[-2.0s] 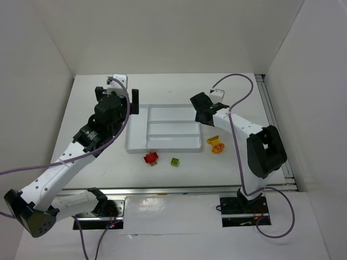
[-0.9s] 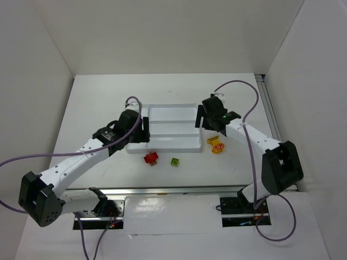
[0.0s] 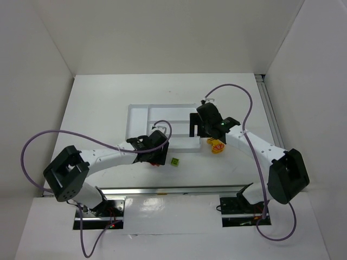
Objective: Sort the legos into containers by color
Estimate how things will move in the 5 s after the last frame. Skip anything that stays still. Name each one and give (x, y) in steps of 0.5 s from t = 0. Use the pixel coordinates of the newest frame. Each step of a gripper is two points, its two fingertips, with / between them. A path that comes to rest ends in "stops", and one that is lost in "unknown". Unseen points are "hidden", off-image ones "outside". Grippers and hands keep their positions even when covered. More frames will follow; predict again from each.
red rectangular brick: (153, 160) hidden hidden (158, 161) (158, 161) (158, 160) hidden (177, 119) (177, 119) (177, 119) (156, 113)
brown flat brick: (157, 164) hidden hidden hidden hidden hidden (171, 146) (180, 124) (182, 121) (184, 120) (185, 115)
robot's left gripper: (150, 157)/(163, 160) (153, 163)/(163, 165) (150, 158)/(164, 161) (152, 155)/(165, 157) (154, 156)/(165, 158) (155, 158)/(162, 159) (165, 139)/(171, 140) (172, 118)/(178, 119) (174, 119)/(180, 120) (174, 119)/(180, 120) (153, 109)/(159, 109)
robot's right gripper: (192, 133)/(208, 132) (193, 134)/(210, 133) (194, 135)/(211, 134) (194, 136)/(211, 135) (194, 137)/(211, 137) (194, 138)/(211, 137) (194, 134)/(210, 134) (189, 121)/(199, 121) (180, 124)/(187, 124) (183, 122)/(183, 122) (188, 120)/(188, 120)

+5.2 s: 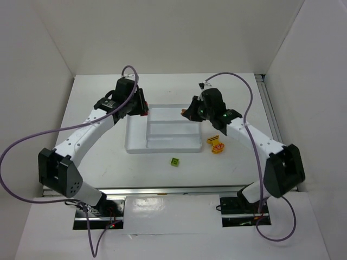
red rectangular brick: (145, 109) (135, 125) (136, 129) stops
brown flat brick: (185, 113) hidden (175, 116) (175, 116) (175, 116) (175, 116) (175, 116) hidden hidden hidden (175, 116)
small green square brick: (175, 162) (175, 162) (175, 162) (175, 162) (175, 162) hidden (175, 162) (173, 127) (177, 128) (182, 131) (182, 131)
robot's left gripper: (140, 109)/(147, 109) (132, 124)/(138, 123) (131, 126)/(147, 123) (160, 119)/(175, 121) (168, 160)/(182, 167) (169, 160)/(180, 164) (177, 153)/(183, 155) (171, 122)/(176, 123) (167, 125)/(181, 127) (164, 113)/(180, 115) (162, 119)/(177, 121)
robot's right gripper: (185, 115)/(185, 115) (183, 110)/(183, 110) (176, 110)/(189, 112) (204, 118)/(215, 120) (208, 143)/(225, 148) (211, 141)/(227, 146) (212, 141)/(228, 145) (212, 139)/(229, 144) (213, 139)/(230, 145) (211, 143)/(228, 147) (210, 145)/(225, 147)

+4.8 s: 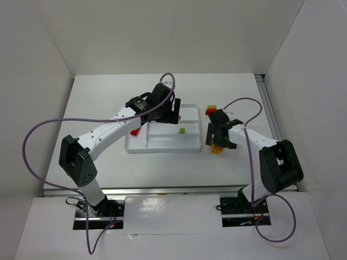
rounded yellow brick with orange pattern: (218, 148) (216, 147) (217, 136) (216, 135) (215, 135) (215, 135) (210, 129) (206, 126) (199, 118) (194, 112) (192, 112)
yellow brick with black stripes: (213, 139) (211, 138) (212, 126) (211, 124) (209, 125) (209, 124) (204, 118) (200, 115) (191, 108) (185, 102) (183, 102)
small yellow square brick: hidden hidden hidden (213, 130) hidden hidden (205, 120) (203, 119) (195, 112) (189, 106) (187, 106)
robot's left gripper: (162, 118)/(177, 120) (163, 119)/(178, 122) (180, 113)/(191, 115) (198, 118)/(204, 119) (205, 123)/(212, 124) (209, 126)/(211, 126) (205, 123)/(206, 122) (202, 119)/(204, 118) (183, 108)/(184, 107) stops
robot's right gripper: (212, 144)/(229, 147) (210, 144)/(222, 145) (212, 132)/(225, 134) (212, 132)/(224, 131) (211, 131)/(223, 130) (211, 131)/(223, 130) (208, 130)/(224, 129) (207, 125)/(223, 127) (203, 115)/(214, 119) (193, 115)/(199, 117) (191, 113)/(194, 114)

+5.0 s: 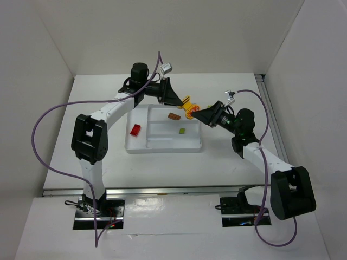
rounded yellow brick with orange pattern: (192, 112) (193, 112) (194, 115) (183, 126) (186, 136) (183, 142) stops
yellow brick with black stripes: (183, 102) (184, 101) (178, 97) (154, 103) (149, 110) (156, 110) (168, 113) (172, 114) (172, 114) (163, 113) (153, 129)
small yellow square brick: (187, 106) (188, 106) (183, 101) (159, 105) (153, 113) (160, 113) (172, 116) (176, 118) (175, 119) (179, 122) (178, 130)
robot's left gripper: (183, 106)/(183, 105) (183, 106)/(183, 105) (179, 102)/(179, 101) (154, 102)/(157, 100) (145, 115)/(149, 114) (149, 111)/(153, 110) (168, 118)/(170, 117) (171, 118)/(171, 118) (171, 118)/(171, 118) (162, 112)/(162, 111) (151, 131)/(155, 130)
robot's right gripper: (191, 113)/(194, 114) (189, 113)/(191, 114) (190, 117)/(193, 117) (179, 125)/(184, 126) (185, 136)/(191, 137) (182, 137)/(196, 138) (173, 124)/(185, 121) (174, 121)/(179, 120) (174, 121)/(175, 121) (176, 125)/(179, 124) (176, 131)/(182, 131)

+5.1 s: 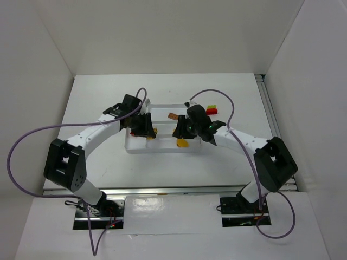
yellow brick with black stripes: (152, 133) (154, 142) stops
small yellow square brick: (177, 132) (166, 142) (164, 143) stops
robot's left gripper: (149, 136)/(154, 136) (151, 143)/(156, 144) (148, 137)/(163, 139) (142, 120)/(159, 121) (144, 122)/(160, 123) (146, 122)/(162, 124) (150, 125)/(164, 127) (150, 125)/(165, 127) (151, 126)/(165, 128) (151, 126)/(165, 128) (164, 129)/(176, 131)
robot's right gripper: (174, 134)/(180, 135) (166, 139)/(179, 138) (178, 130)/(192, 130) (206, 118)/(223, 123) (205, 107)/(219, 113) (212, 118)/(225, 125) (212, 115)/(225, 121) (210, 110)/(222, 119) (207, 107)/(216, 118) (211, 106)/(216, 113) (210, 103)/(218, 109)

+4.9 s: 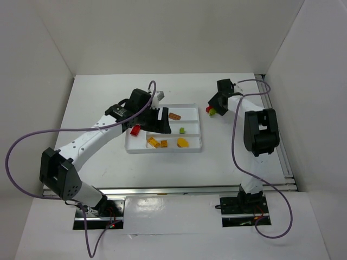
red curved brick: (210, 108) (200, 105) (195, 107) (191, 109) (191, 110) (191, 112) (176, 107) (168, 104) stops
lime green oblong brick: (213, 112) (203, 108) (199, 113) (194, 116) (194, 116) (193, 116) (180, 112) (172, 108) stops
robot's left gripper: (157, 129)/(170, 131) (179, 123)/(187, 125) (182, 120)/(190, 121) (185, 116)/(193, 117) (188, 117)/(193, 117) (188, 116)/(191, 116) (171, 113)/(173, 112) (167, 110)/(166, 108) stops
robot's right gripper: (211, 105)/(218, 112) (200, 100)/(208, 104) (190, 107)/(198, 110) (189, 110)/(196, 112) (189, 110)/(196, 112) (187, 109)/(198, 112) (196, 104)/(207, 105) (185, 112)/(191, 111) (175, 110)/(181, 109) (172, 106)/(174, 106) (169, 109)/(170, 109)

